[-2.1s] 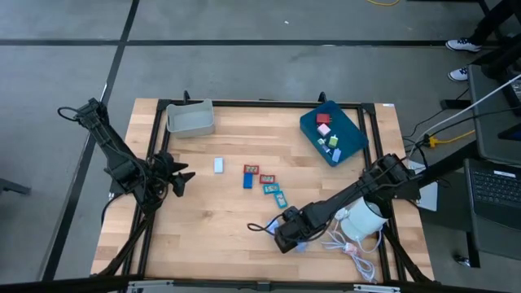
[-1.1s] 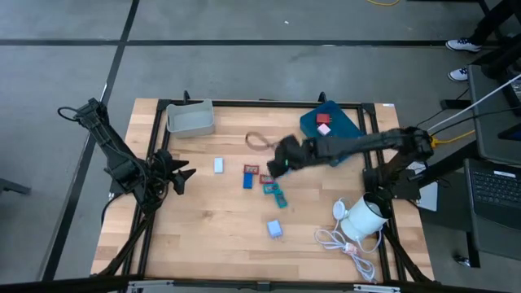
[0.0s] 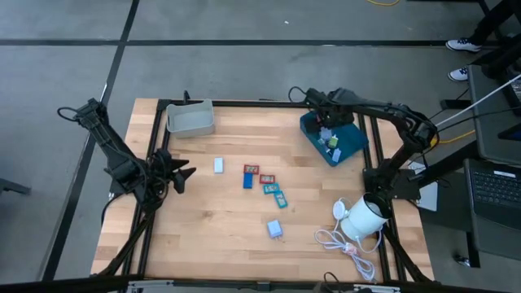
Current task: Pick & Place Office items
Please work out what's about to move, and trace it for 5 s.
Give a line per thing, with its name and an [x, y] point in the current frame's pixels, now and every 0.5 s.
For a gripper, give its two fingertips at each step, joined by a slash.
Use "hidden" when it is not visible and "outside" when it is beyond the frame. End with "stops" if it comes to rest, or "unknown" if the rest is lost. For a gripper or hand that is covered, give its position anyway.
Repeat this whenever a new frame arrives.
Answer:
light blue charger: [274, 229] [274, 229] [274, 229] [274, 229] [275, 229] [277, 225] [278, 218] [280, 211] stops
robot's right gripper: [319, 129]/[332, 126] [295, 119]/[308, 116] [264, 172]/[274, 168] [261, 222]/[273, 218] [265, 232]/[277, 227] [268, 235]/[281, 230] [270, 229]/[282, 224] [270, 217]/[282, 211] [270, 208]/[282, 202] [268, 209]/[280, 203] [276, 216]/[284, 206]

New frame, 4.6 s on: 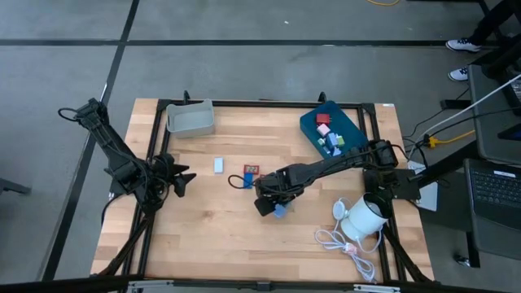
light blue charger: [279, 210] [281, 210] [281, 210] [280, 208] [293, 170] [306, 132] [318, 118] [312, 125] [310, 127] stops
robot's left gripper: [190, 168]/[197, 174] [190, 168]/[197, 174] [190, 170]/[196, 176] [190, 168]/[197, 175] [191, 166]/[197, 172] [191, 165]/[197, 171] [191, 164]/[198, 170] [191, 164]/[198, 170] [190, 153]/[197, 159] [210, 150]/[220, 152] [218, 159]/[230, 161]
robot's right gripper: [268, 209]/[280, 203] [276, 216]/[283, 206] [275, 219]/[282, 209] [272, 212]/[279, 205] [256, 170]/[264, 164] [296, 126]/[305, 121] [317, 119]/[327, 114] [314, 120]/[328, 114] [286, 92]/[297, 90] [291, 92]/[300, 87] [289, 108]/[292, 98]

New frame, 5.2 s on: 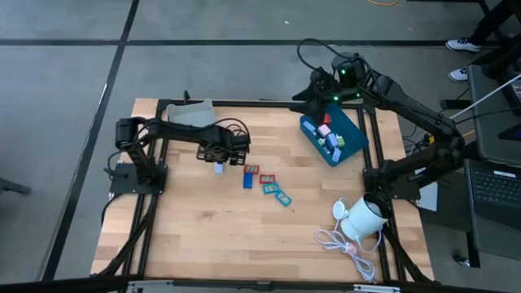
white pencil sharpener: [218, 165] [218, 165] [219, 165] [221, 166] [222, 166] hidden hidden hidden [193, 119] stops
robot's left gripper: [218, 160]/[230, 161] [210, 160]/[226, 160] [212, 166]/[228, 167] [216, 167]/[227, 168] [222, 162]/[230, 162] [207, 120]/[214, 119] [195, 109]/[202, 108] [186, 111]/[197, 110] [216, 116]/[225, 115] [237, 171]/[249, 171] [248, 182]/[261, 184]

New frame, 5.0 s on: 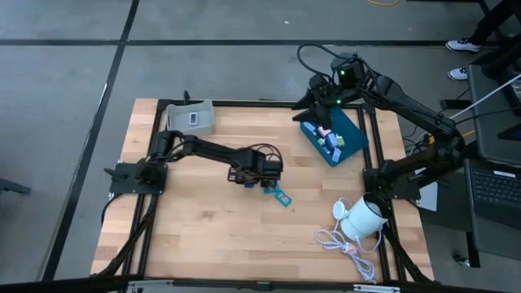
blue pencil sharpener: [247, 181] [246, 181] [245, 182] [242, 182] hidden hidden hidden hidden hidden [204, 116] hidden
robot's left gripper: [248, 182]/[261, 184] [247, 179]/[261, 180] [239, 181]/[252, 182] [239, 183]/[247, 184] [246, 153]/[253, 153] [204, 113]/[211, 113] [191, 119]/[197, 118] [198, 107]/[203, 106] [189, 109]/[195, 108] [194, 104]/[204, 102] [234, 129]/[239, 139]
robot's right gripper: [292, 119]/[291, 109] [293, 121]/[292, 111] [293, 121]/[291, 111] [293, 121]/[291, 111] [292, 120]/[291, 110] [290, 114]/[291, 105] [289, 108]/[292, 100] stops

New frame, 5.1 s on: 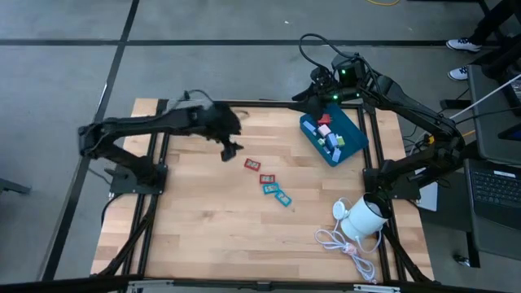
red pencil sharpener: [252, 164] [252, 164] [252, 164] [253, 165] [256, 160] [249, 131] [226, 122] [202, 112] hidden hidden [204, 117]
robot's left gripper: [240, 134]/[243, 146] [253, 149]/[250, 162] [254, 156]/[251, 168] [255, 158]/[254, 168] [262, 162]/[262, 167] [248, 122]/[251, 127] [202, 95]/[207, 100] [200, 111]/[205, 115] [196, 105]/[204, 110] [219, 118]/[225, 125] [243, 166]/[244, 178]

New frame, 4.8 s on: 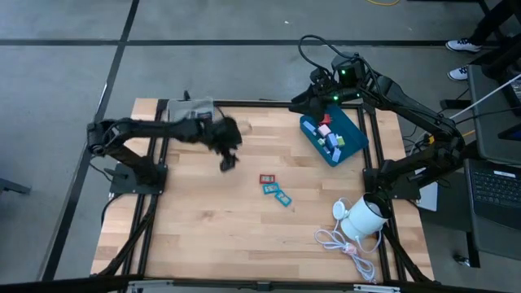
red pencil sharpener: [267, 179] [267, 179] [267, 179] [267, 178] [267, 164] [250, 134] [220, 103] [206, 107] [197, 112] [196, 116] [195, 120]
robot's left gripper: [237, 149]/[239, 159] [249, 171]/[251, 185] [264, 170]/[265, 183] [264, 172]/[265, 182] [264, 177]/[264, 179] [251, 134]/[252, 136] [198, 99]/[200, 101] [191, 117]/[193, 118] [191, 113]/[197, 117] [228, 120]/[233, 127] [255, 164]/[256, 177]

